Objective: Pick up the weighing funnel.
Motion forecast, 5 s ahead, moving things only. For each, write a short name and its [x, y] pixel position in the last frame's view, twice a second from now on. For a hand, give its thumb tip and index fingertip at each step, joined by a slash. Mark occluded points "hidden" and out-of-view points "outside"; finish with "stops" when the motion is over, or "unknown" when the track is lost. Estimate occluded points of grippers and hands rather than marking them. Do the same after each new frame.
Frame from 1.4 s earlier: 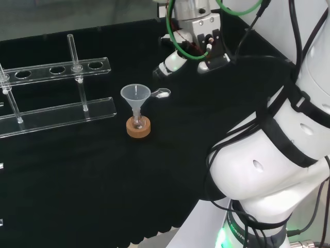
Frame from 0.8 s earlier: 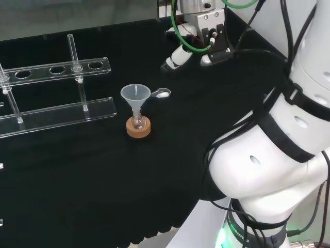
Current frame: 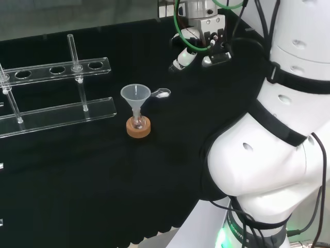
five-fingered robot hand: [171, 70]/[173, 43] [165, 78]/[167, 54] [160, 87]/[162, 64] [160, 94]/[161, 70] [160, 97]/[161, 74] [160, 98]/[160, 77] [160, 99]/[160, 79] [160, 101]/[159, 81] [159, 101]/[158, 82] stops

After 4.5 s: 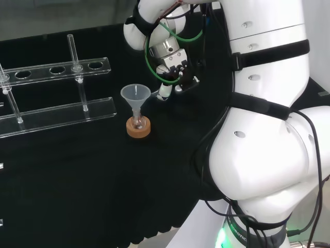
small glass weighing funnel: [159, 94] [159, 94] [159, 94] [159, 94] [159, 94] [159, 94] [162, 90] [165, 86] [170, 77] [174, 67] [175, 61]
five-fingered robot hand: [159, 102]/[158, 83] [159, 103]/[158, 84] [160, 103]/[159, 85] [160, 103]/[158, 85] [160, 104]/[159, 86] [159, 103]/[160, 89] [163, 98]/[163, 85] [167, 92]/[167, 79] [173, 85]/[174, 71] [176, 76]/[178, 61] [178, 71]/[180, 55]

